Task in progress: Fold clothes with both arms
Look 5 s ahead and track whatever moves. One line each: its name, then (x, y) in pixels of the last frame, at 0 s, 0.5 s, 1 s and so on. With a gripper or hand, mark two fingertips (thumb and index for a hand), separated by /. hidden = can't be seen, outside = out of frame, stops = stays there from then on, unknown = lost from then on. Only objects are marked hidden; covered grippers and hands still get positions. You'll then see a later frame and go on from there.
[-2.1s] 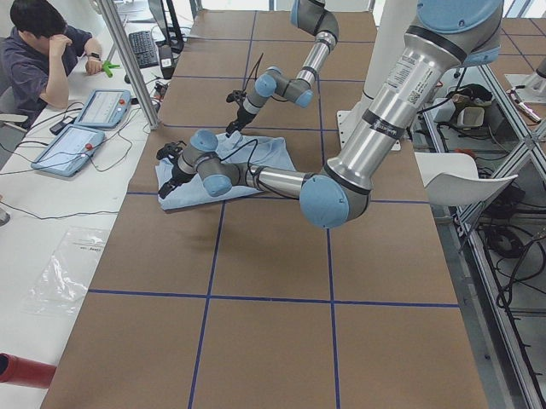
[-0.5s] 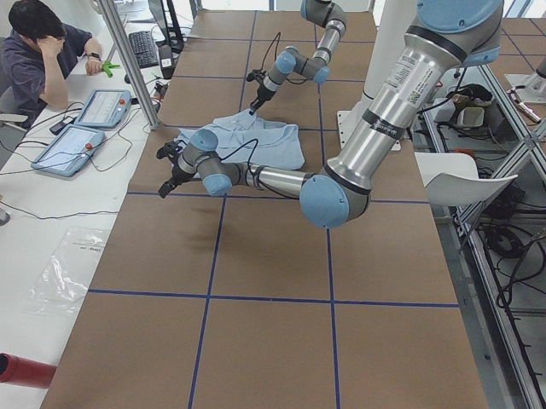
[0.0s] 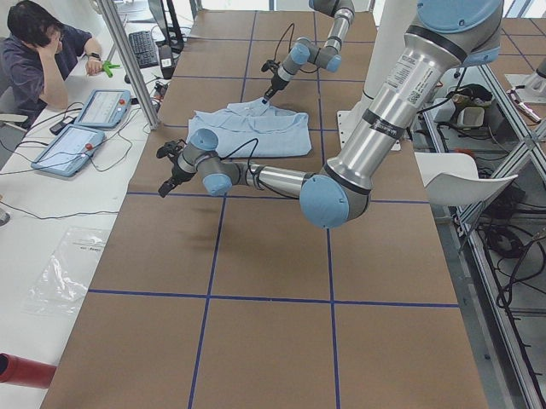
hand on the left: (55, 36)/(60, 31) (54, 33)/(60, 29) (46, 34)/(47, 30) (37, 35)/(33, 31) (33, 36)/(25, 32) (33, 36)/(25, 31) (34, 34)/(23, 30) (34, 32)/(21, 28) (31, 32)/(19, 27) (25, 33)/(16, 25) (23, 35)/(15, 26)
hand on the right: (88, 70)/(92, 74) (87, 69)/(91, 73) (82, 62)/(85, 68) (77, 54)/(78, 61) (65, 43)/(64, 47) (46, 28)/(42, 24) (46, 21)/(42, 14) (45, 13)/(42, 5) (47, 16)/(44, 8) (51, 26)/(47, 19) (53, 32)/(49, 25)
robot's right gripper: (263, 103)/(264, 103) (261, 97)/(263, 95) (261, 93)/(263, 82) (268, 112)/(266, 98) (275, 126)/(271, 111) (285, 128)/(279, 113) (288, 128)/(282, 114) (287, 125)/(284, 117) (282, 112)/(282, 112) (281, 99)/(281, 98) (276, 96)/(273, 85)

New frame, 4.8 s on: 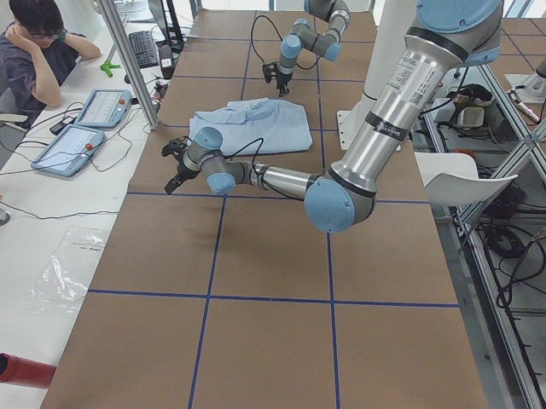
hand on the left: (22, 34)/(15, 25) (23, 37)/(15, 29) (25, 38)/(16, 32) (26, 39)/(18, 33) (53, 50)/(51, 47) (81, 62)/(85, 61) (96, 68)/(102, 69) stops
hand on the right: (53, 32)/(49, 26) (54, 31)/(49, 24) (66, 47)/(64, 45) (85, 73)/(88, 78) (86, 70)/(91, 74) (87, 66)/(94, 70) (91, 65)/(98, 68) (97, 65)/(103, 68) stops
robot's left gripper: (169, 192)/(184, 180) (171, 195)/(186, 182) (173, 197)/(188, 184) (174, 197)/(189, 185) (174, 197)/(189, 184) (174, 196)/(189, 184) (174, 196)/(190, 183) (188, 179)/(201, 164) (237, 154)/(246, 138) (282, 148)/(286, 132) (300, 152)/(303, 136)
robot's right gripper: (280, 97)/(278, 90) (267, 99)/(263, 85) (254, 114)/(251, 103) (253, 116)/(251, 107) (252, 112)/(252, 112) (248, 102)/(248, 102) (251, 94)/(250, 89) (250, 87)/(250, 76) (258, 81)/(259, 74) stops

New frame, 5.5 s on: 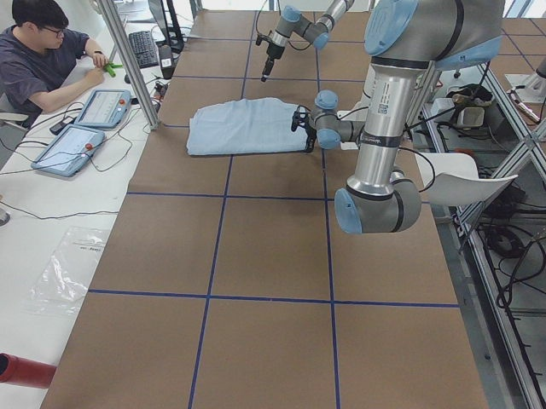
robot's right gripper: (263, 82)/(263, 76) (263, 82)/(264, 76) (263, 83)/(264, 77) (263, 83)/(264, 77) (263, 84)/(265, 78) (269, 89)/(277, 84) (286, 104)/(296, 98) (291, 114)/(301, 109) (293, 117)/(304, 111) stops

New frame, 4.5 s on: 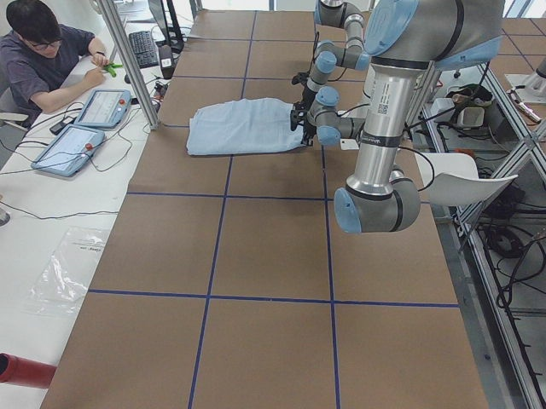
light blue shirt: (249, 127) (249, 127) (248, 126) (251, 125) (264, 123) (270, 122) (265, 124) (261, 126) (259, 127) stops
robot's left gripper: (303, 143)/(303, 143) (303, 143)/(303, 143) (303, 143)/(303, 143) (306, 132)/(306, 131) (318, 108)/(318, 108) (312, 98)/(312, 98) (278, 105)/(278, 104) (249, 121)/(249, 121) (239, 131)/(239, 131) (236, 139)/(236, 139) (235, 141)/(235, 140)
robot's right gripper: (295, 118)/(306, 112) (295, 119)/(303, 115) (298, 117)/(298, 117) (296, 107)/(296, 107) (305, 81)/(305, 81) (303, 76)/(303, 76) (284, 79)/(284, 79) (260, 93)/(260, 92) (245, 106)/(245, 105) (239, 112)/(239, 112) (238, 112)/(238, 112)

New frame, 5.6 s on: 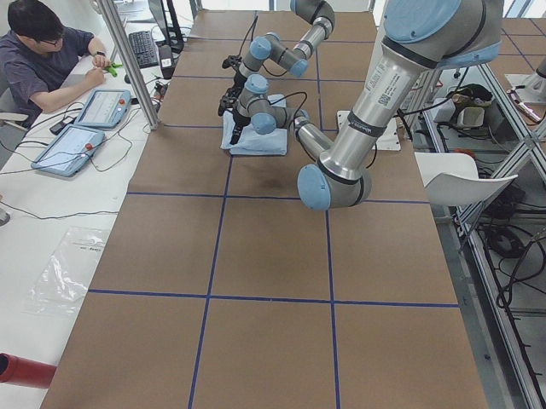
robot's left gripper: (232, 143)/(236, 130) (236, 150)/(240, 135) (225, 158)/(229, 144) (209, 158)/(213, 144) (214, 147)/(221, 131) (218, 141)/(224, 126) (218, 138)/(225, 122) (218, 137)/(225, 121) (219, 139)/(226, 123) (223, 146)/(231, 131) (230, 164)/(241, 149)
robot's right gripper: (226, 104)/(235, 99) (226, 101)/(236, 93) (227, 101)/(236, 94) (228, 101)/(238, 94) (247, 97)/(255, 91) (268, 105)/(275, 97) (274, 108)/(280, 100) (277, 110)/(282, 103) (273, 106)/(278, 98) (256, 76)/(259, 67) (253, 36)/(251, 27)

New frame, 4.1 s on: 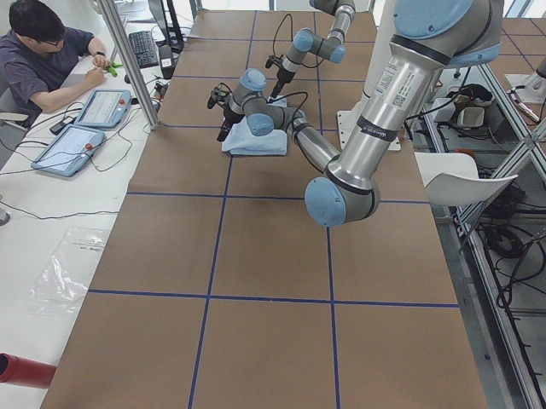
robot's left gripper: (219, 140)/(226, 124) (225, 149)/(233, 133) (228, 171)/(241, 156) (224, 222)/(241, 203) (234, 272)/(246, 247) (250, 294)/(261, 266) (258, 316)/(265, 284) (252, 313)/(260, 281) stops
robot's right gripper: (270, 102)/(274, 94) (253, 67)/(255, 58) (255, 28)/(252, 18) (272, 8)/outside (283, 8)/(282, 0) stops

